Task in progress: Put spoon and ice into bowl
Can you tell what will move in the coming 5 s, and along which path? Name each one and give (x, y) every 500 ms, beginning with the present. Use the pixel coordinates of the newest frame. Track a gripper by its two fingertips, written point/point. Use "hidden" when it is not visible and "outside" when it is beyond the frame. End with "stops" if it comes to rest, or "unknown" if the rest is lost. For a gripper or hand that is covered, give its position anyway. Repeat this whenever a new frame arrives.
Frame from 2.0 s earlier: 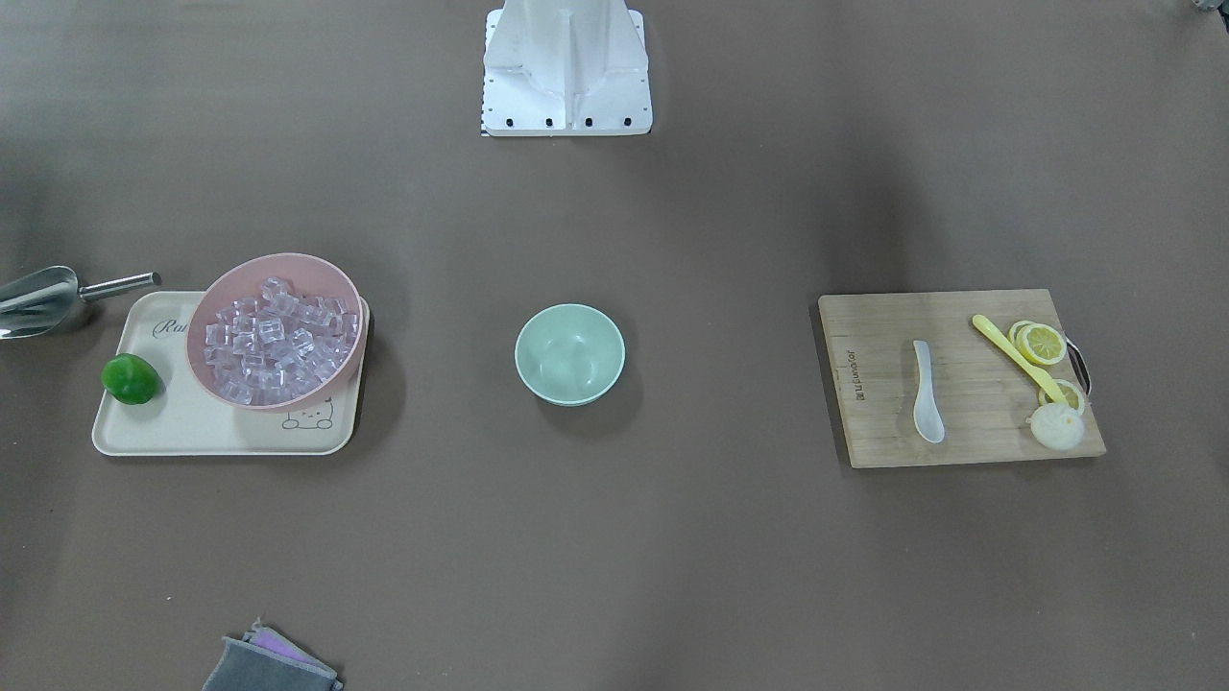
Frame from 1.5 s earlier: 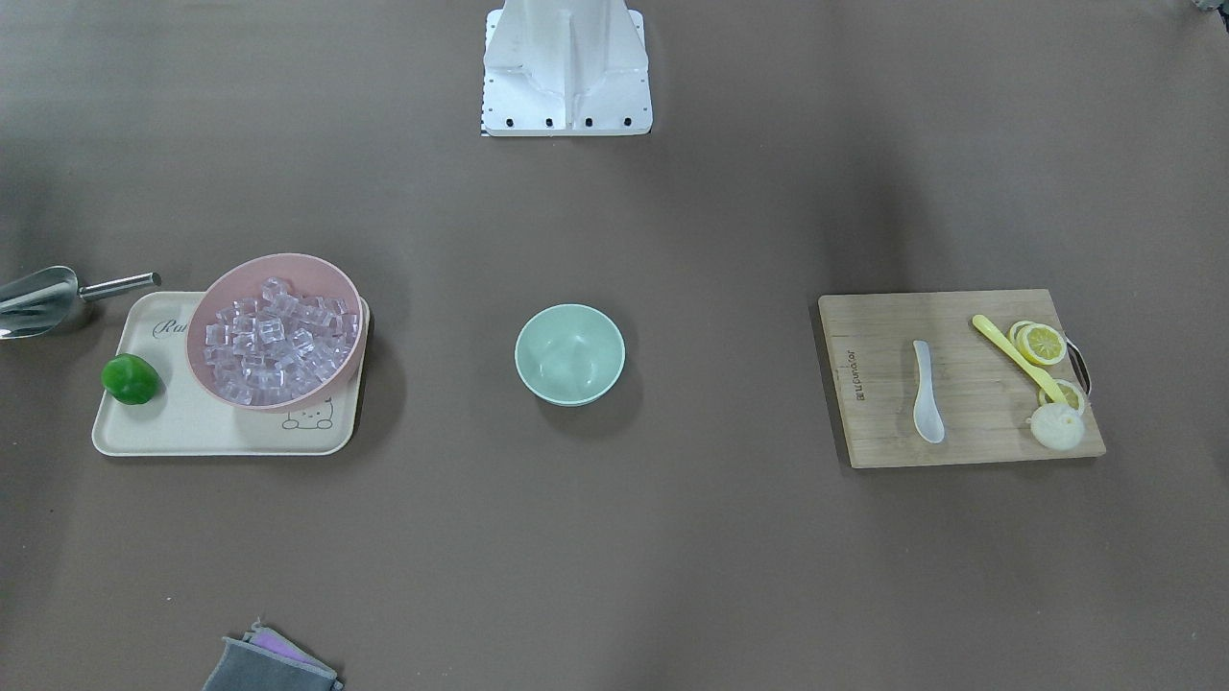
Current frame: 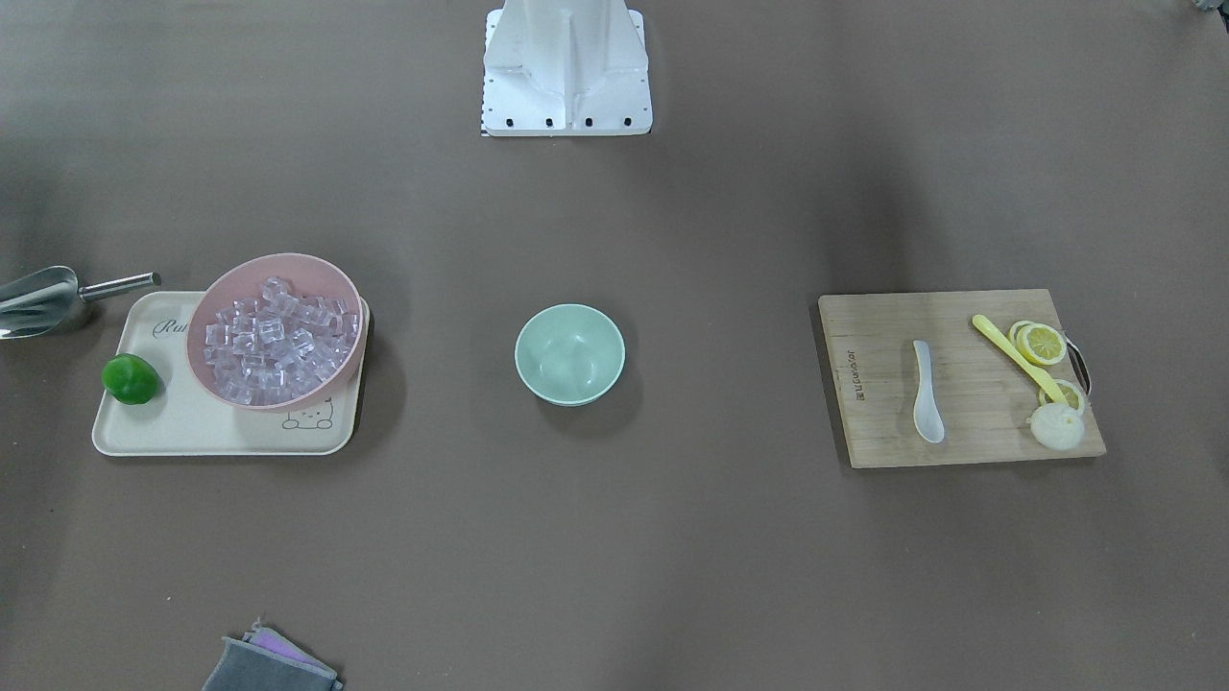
white ceramic spoon: (928, 395) (928, 395) (928, 395) (928, 395) (928, 395) (928, 396) (928, 397) (927, 397) (924, 396) (920, 394) (899, 388)
robot's left gripper: outside outside outside/(1220, 305) (1139, 337)/(1061, 324) (984, 353)/(913, 343) (956, 382)/(891, 370) (949, 381)/(895, 371) (936, 380)/(907, 375) (931, 381)/(911, 377) (922, 377)/(910, 375) (901, 362)/(888, 359)

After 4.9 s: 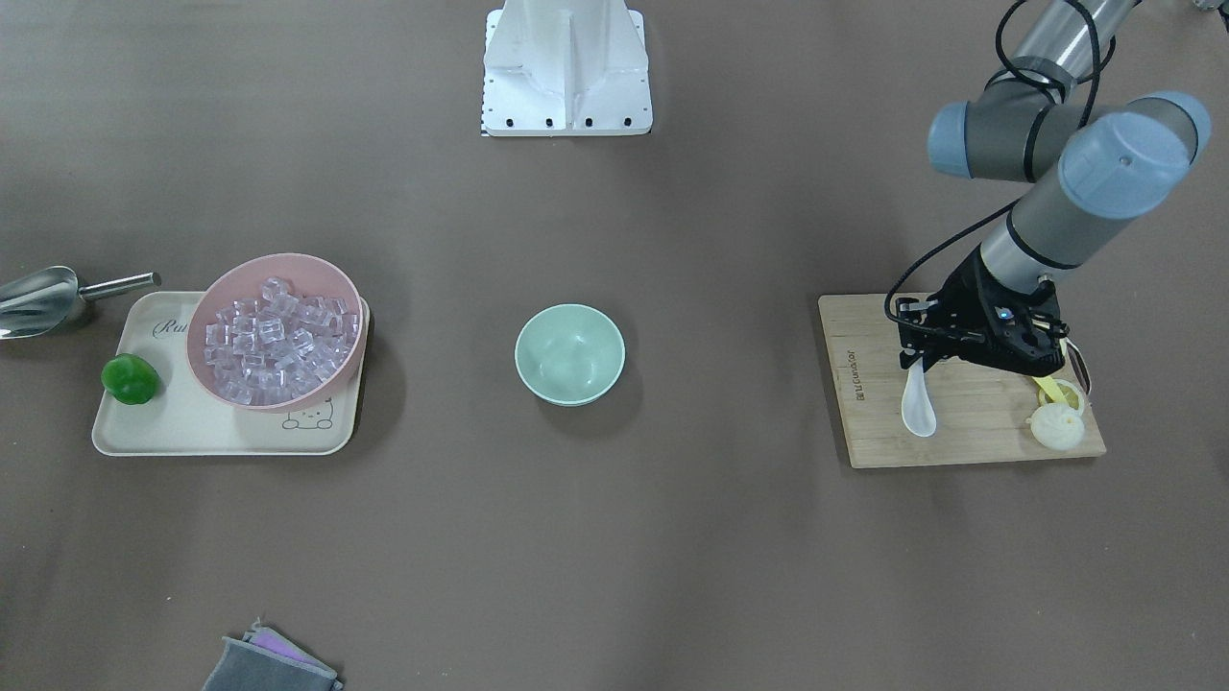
white ceramic spoon: (918, 393) (831, 369) (738, 331) (692, 316) (674, 313) (677, 318) (679, 321) (683, 323) (689, 328) stops
robot's left gripper: (913, 367)/(901, 364) (844, 347)/(830, 342) (763, 311)/(751, 303) (719, 286)/(707, 278) (704, 286)/(693, 279) (710, 298)/(699, 291) (711, 298)/(699, 291) (715, 301)/(704, 295) stops
robot's right gripper: outside (7, 349)/outside (46, 344)/outside (62, 343)/outside (206, 335)/(122, 336) (288, 348)/(211, 348) (294, 393)/(222, 398) (294, 390)/(223, 395) (311, 380)/(242, 384) (311, 380)/(246, 383) (299, 381)/(245, 383)

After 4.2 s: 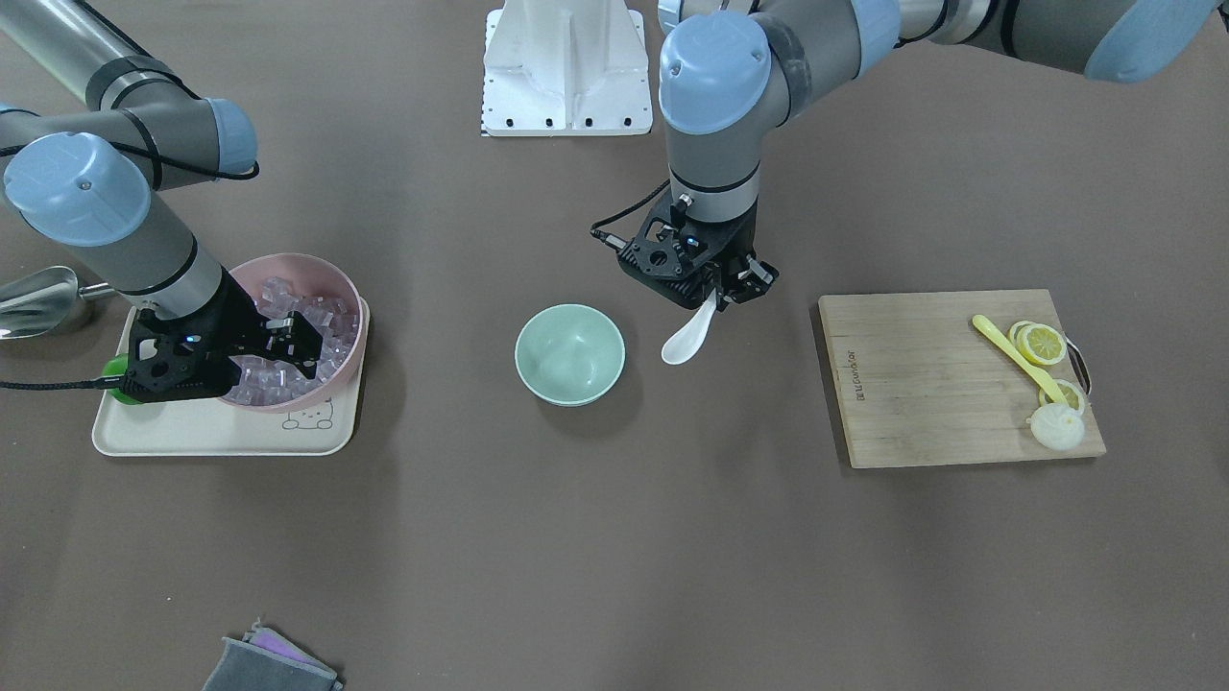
white ceramic spoon: (691, 330) (691, 331) (690, 331) (689, 332) (682, 327) (672, 323) (639, 324) (609, 326) (593, 336) (578, 345) (584, 342)
clear ice cube: (278, 376) (275, 377) (271, 379) (267, 380) (270, 355) (275, 334) (293, 331) (308, 328) (309, 329) (312, 330) (363, 332)
robot's left gripper: (723, 307)/(711, 301) (720, 307)/(708, 301) (720, 308)/(709, 301) (722, 311)/(711, 305) (722, 311)/(711, 304) (707, 300)/(696, 294) (673, 294)/(664, 288) (645, 305)/(637, 300) (614, 321)/(604, 315) (633, 335)/(585, 308) (769, 345)/(697, 319)
robot's right gripper: (314, 379)/(245, 383) (306, 380)/(245, 382) (291, 383)/(254, 385) (283, 386)/(261, 386) (276, 361)/(256, 361) (293, 335)/(273, 336) (317, 332)/(297, 333) (327, 331)/(306, 332) (328, 331)/(308, 333) (329, 332)/(309, 333) (360, 337)/(340, 338)

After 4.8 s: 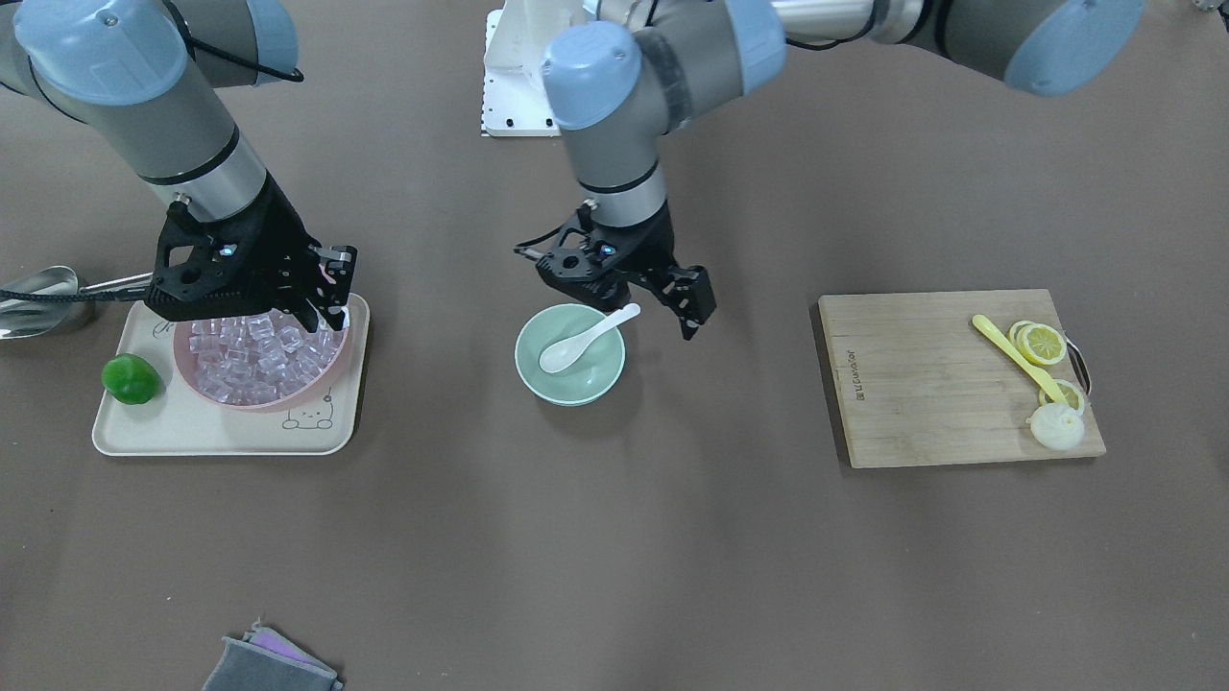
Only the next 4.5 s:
clear ice cube: (323, 328) (405, 336) (487, 344) (549, 355) (562, 373) (570, 384) stops
robot's left gripper: (686, 337)/(626, 309) (853, 362)/(765, 339) (991, 396)/(883, 378) (1038, 412)/(926, 396) (1061, 417)/(950, 400) outside/(1145, 374) outside outside outside outside
robot's right gripper: (341, 332)/(320, 333) (414, 348)/(393, 349) (524, 360)/(505, 361) (568, 357)/(548, 358) (575, 352)/(503, 356) (321, 357)/(227, 360) (28, 348)/outside outside outside outside

